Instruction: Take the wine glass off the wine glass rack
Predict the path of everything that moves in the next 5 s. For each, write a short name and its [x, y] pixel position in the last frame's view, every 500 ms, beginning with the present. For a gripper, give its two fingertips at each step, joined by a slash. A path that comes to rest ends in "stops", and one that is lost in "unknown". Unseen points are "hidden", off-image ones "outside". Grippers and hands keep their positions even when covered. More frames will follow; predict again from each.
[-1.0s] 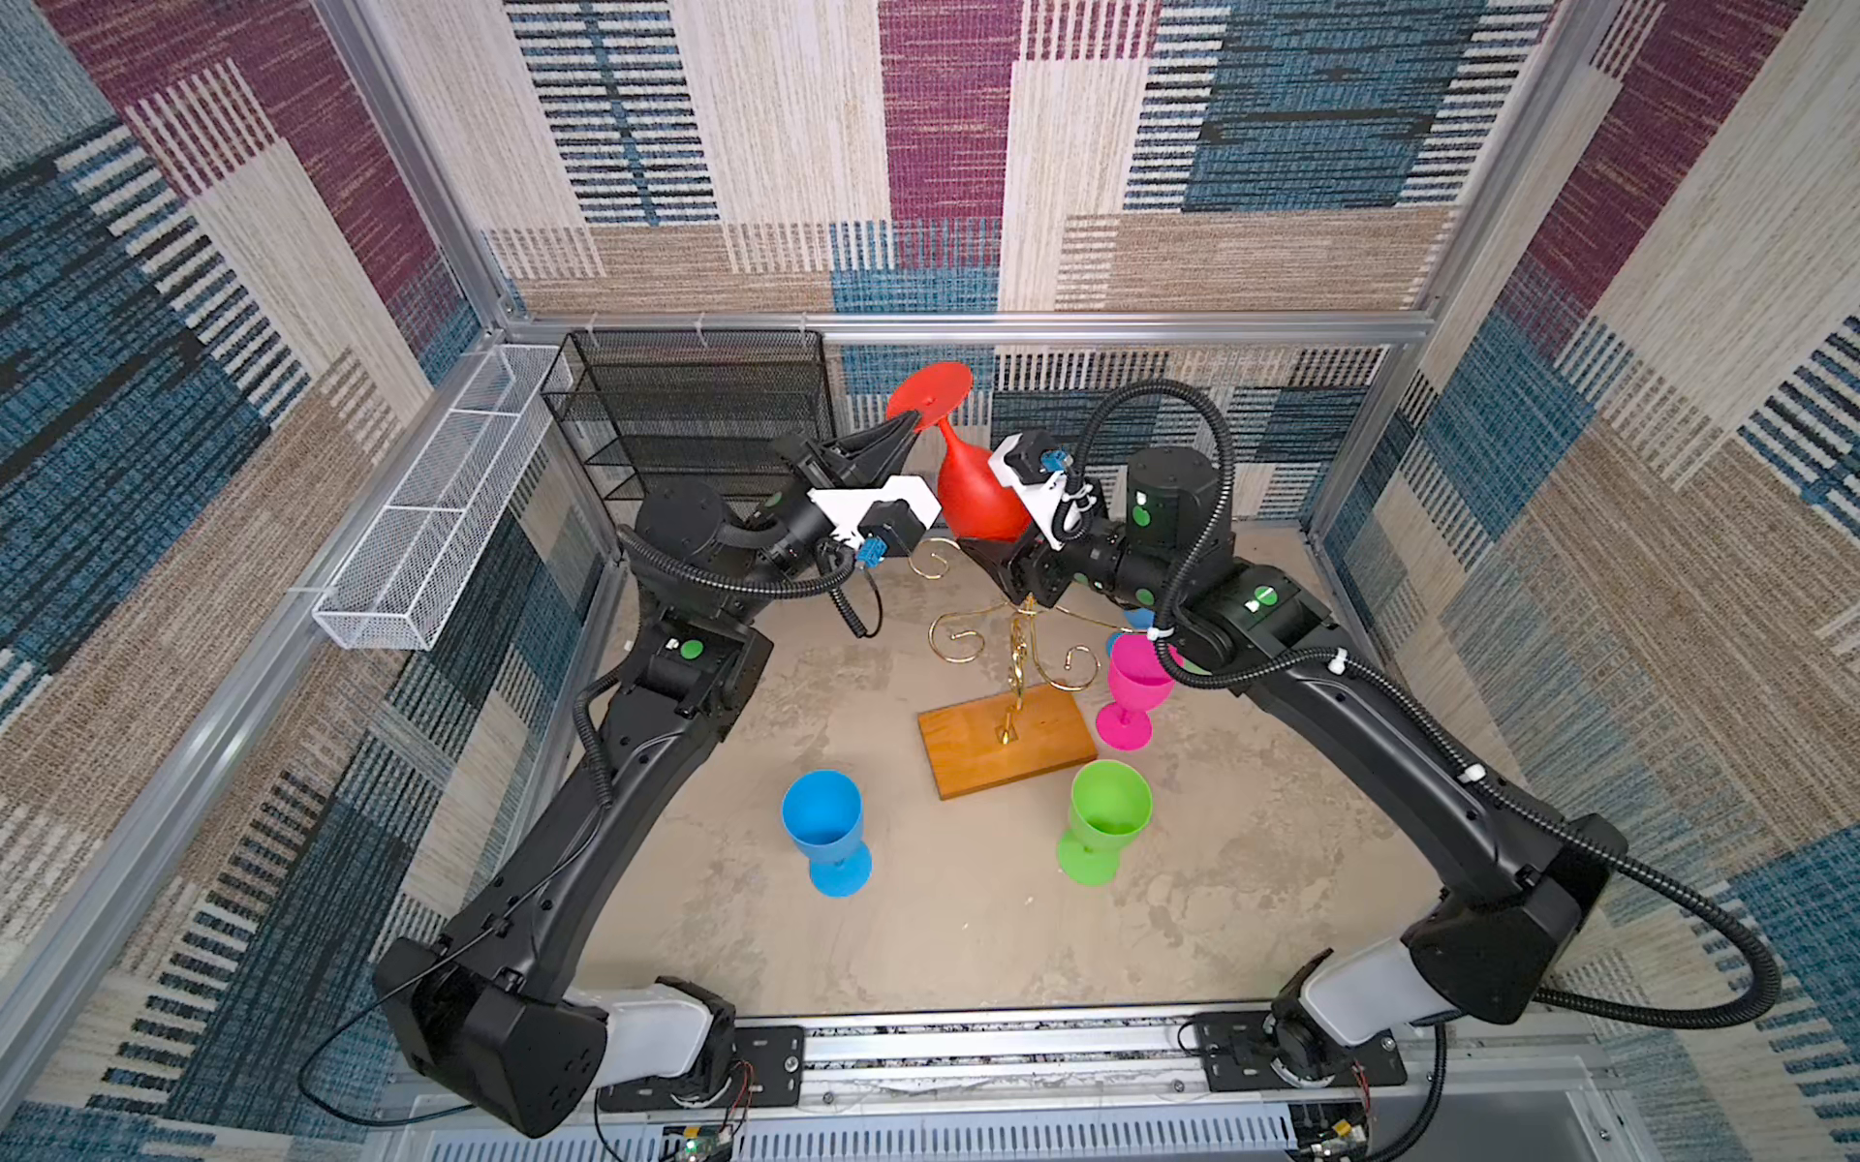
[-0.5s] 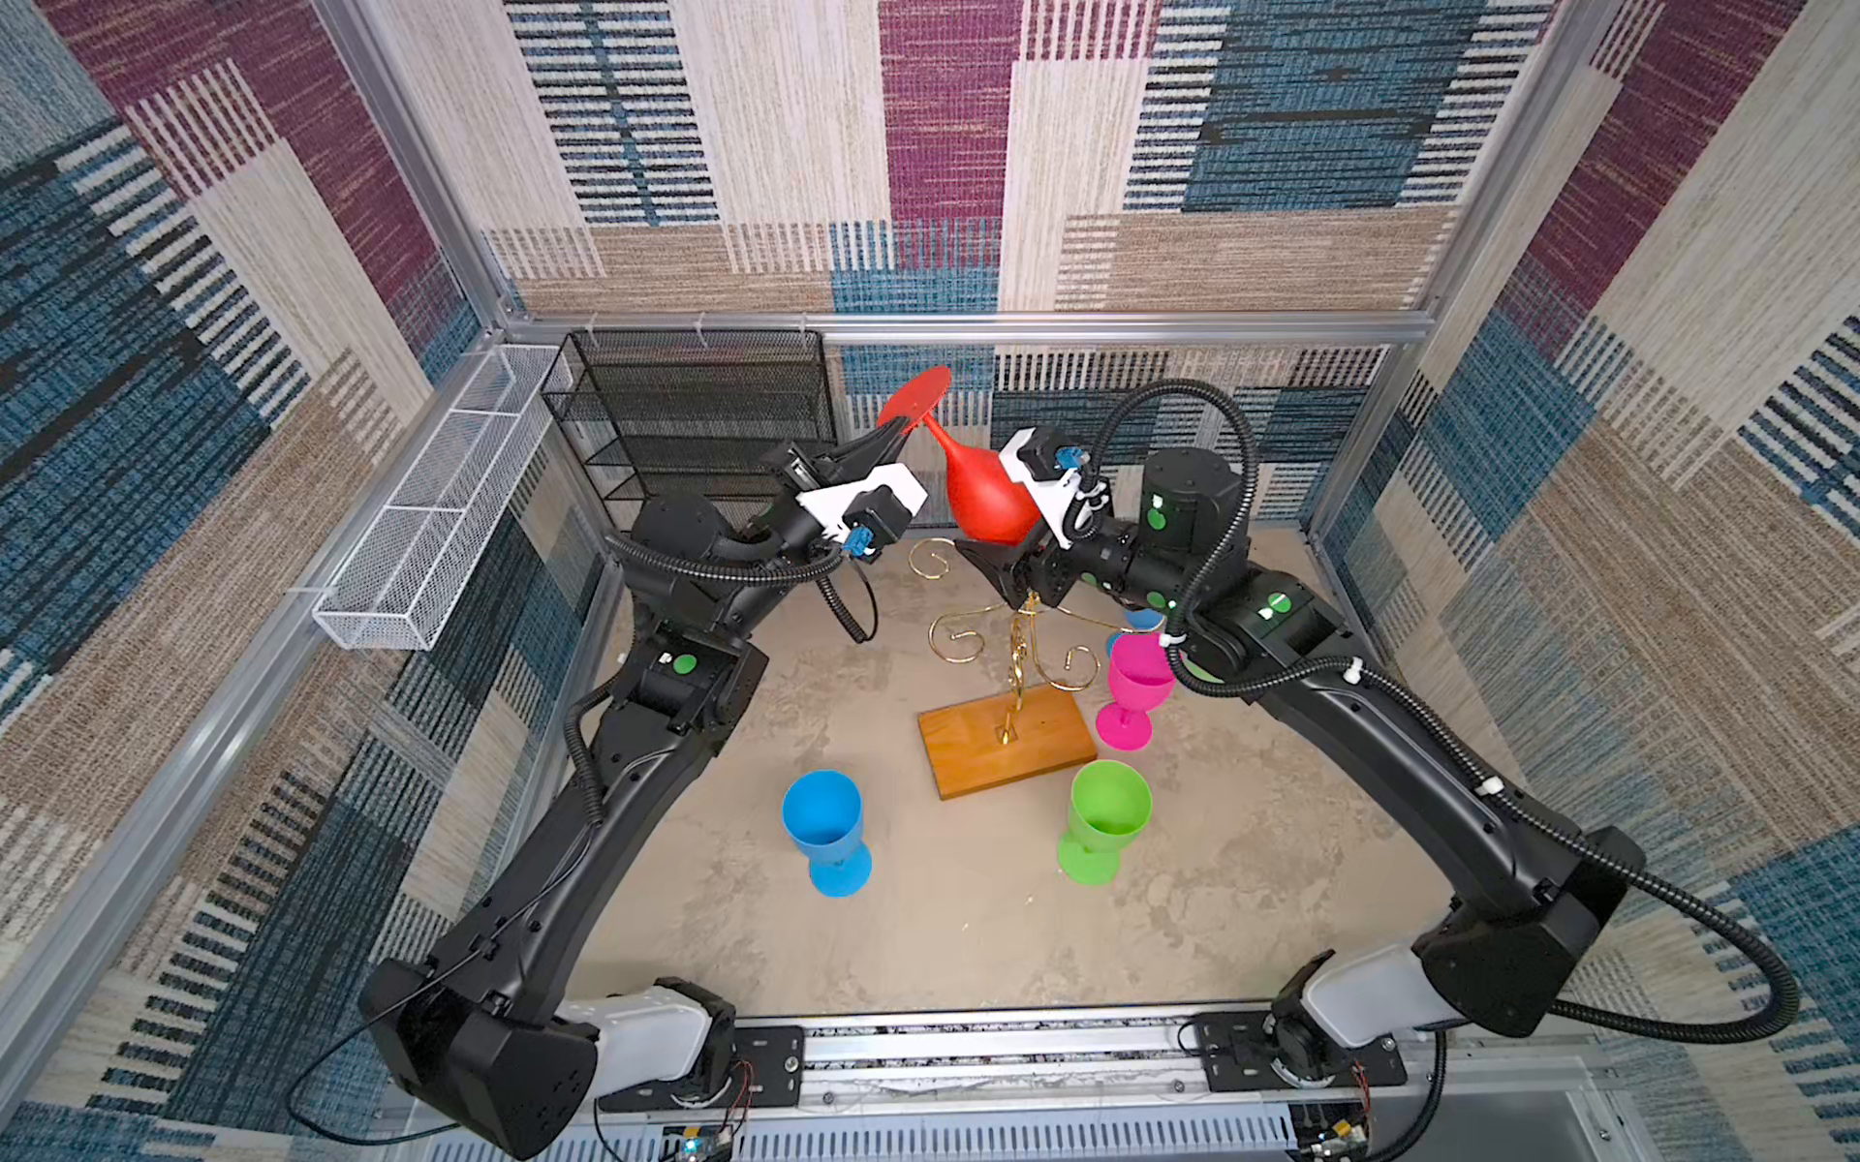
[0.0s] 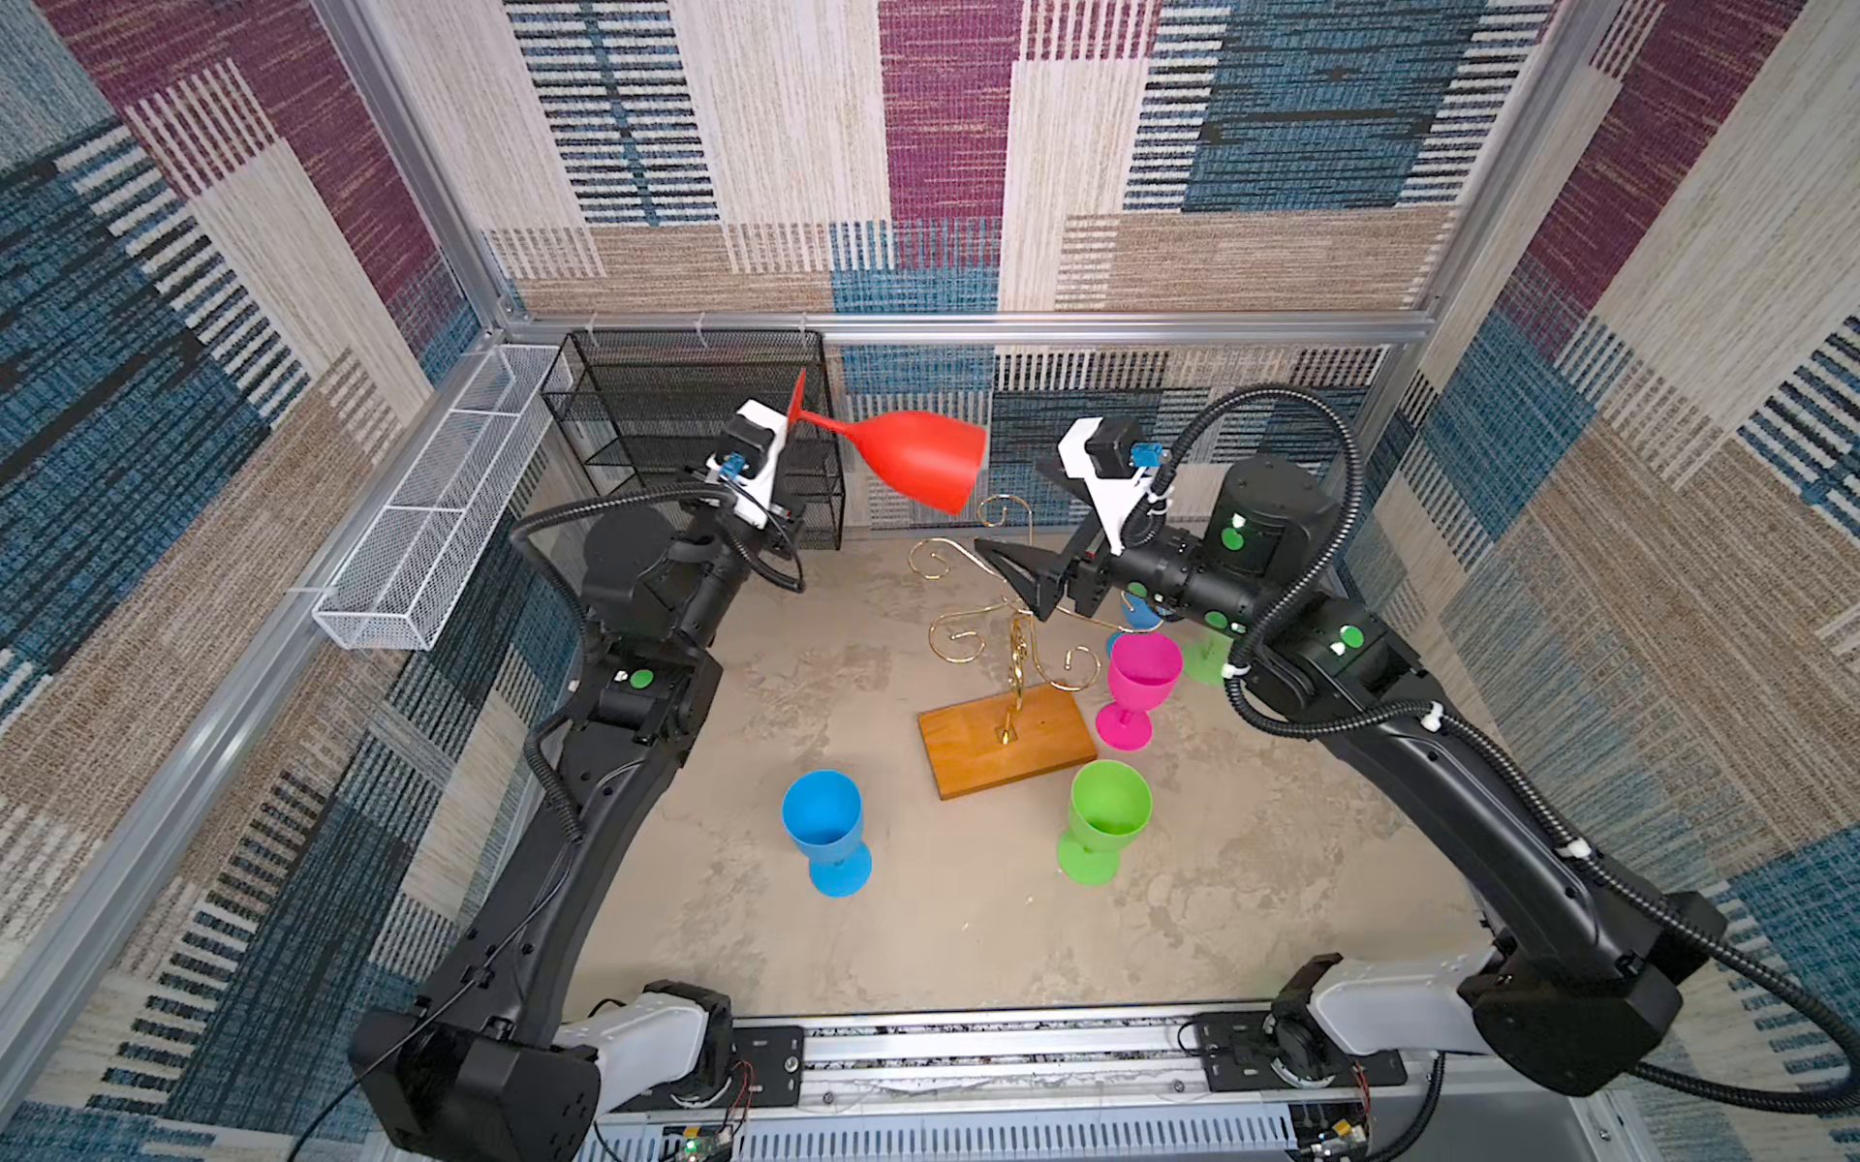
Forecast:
red wine glass: [901, 453] [849, 465] [866, 491] [875, 508] [885, 501] [921, 515] [952, 590] [962, 685] [973, 780] [977, 840] [971, 849]
robot's left gripper: [793, 426]/[796, 428] [742, 478]/[744, 478] [760, 496]/[762, 496] [771, 503]/[773, 504] [753, 504]/[778, 515] [691, 531]/[768, 546] [636, 564]/[712, 558] [616, 573]/[690, 562] [614, 580]/[687, 567] stops
robot's right gripper: [978, 541]/[1036, 466] [981, 529]/[1028, 470] [946, 503]/[982, 461] [927, 495]/[942, 477] [924, 491]/[927, 489] [1007, 465]/[1010, 462] [989, 586]/[992, 583] [1008, 722]/[1011, 719] [1017, 788]/[1020, 785] [1005, 810]/[1007, 807] [991, 814]/[994, 811]

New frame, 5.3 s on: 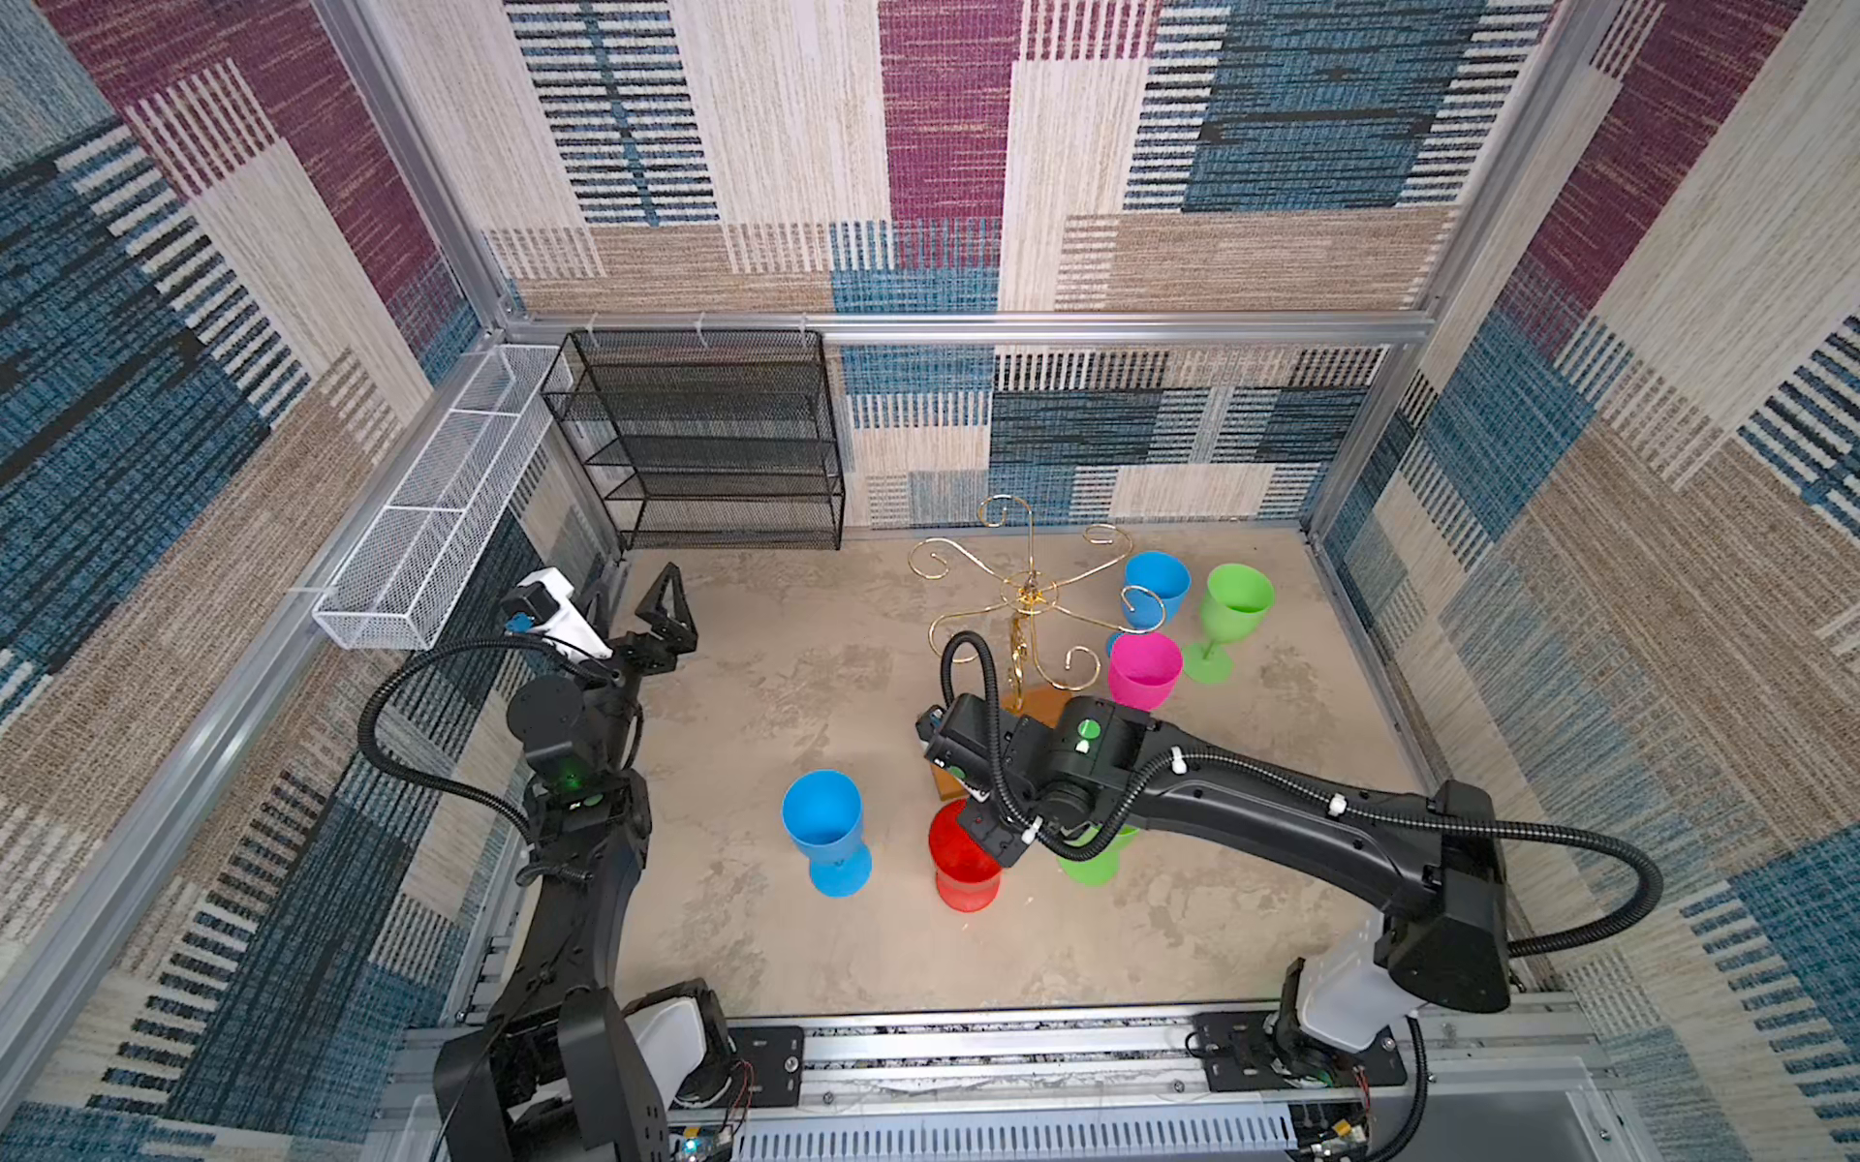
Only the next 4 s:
robot's left gripper: [603, 584]/[672, 568] [601, 586]/[670, 569] [598, 587]/[667, 571] [597, 602]/[671, 588] [615, 663]/[696, 649] [683, 721]/[756, 715] stops
robot's right gripper: [987, 820]/[997, 809] [961, 803]/[991, 770] [935, 709]/[989, 656] [1085, 541]/[1166, 508] [1216, 584]/[1296, 583] [1201, 660]/[1279, 660] [1197, 689]/[1274, 686] stops

